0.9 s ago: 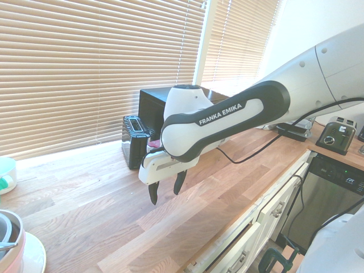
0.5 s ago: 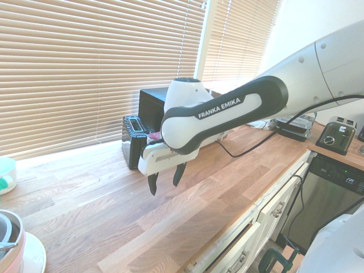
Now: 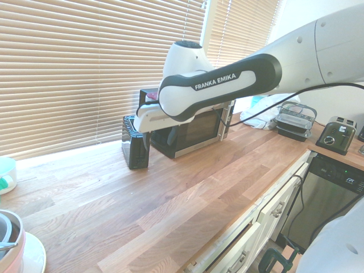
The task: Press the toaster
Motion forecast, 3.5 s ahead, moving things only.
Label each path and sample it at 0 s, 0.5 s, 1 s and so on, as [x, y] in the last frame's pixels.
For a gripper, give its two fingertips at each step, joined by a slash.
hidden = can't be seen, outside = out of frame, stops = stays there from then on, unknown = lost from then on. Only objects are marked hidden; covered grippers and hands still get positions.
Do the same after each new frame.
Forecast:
robot gripper: [147, 151]/[169, 144] [136, 123]/[157, 119] [130, 123]/[149, 120] [128, 125]/[145, 122] [135, 128]/[143, 127] [139, 132]/[141, 132] [141, 137]/[142, 137] [142, 142]/[143, 142]

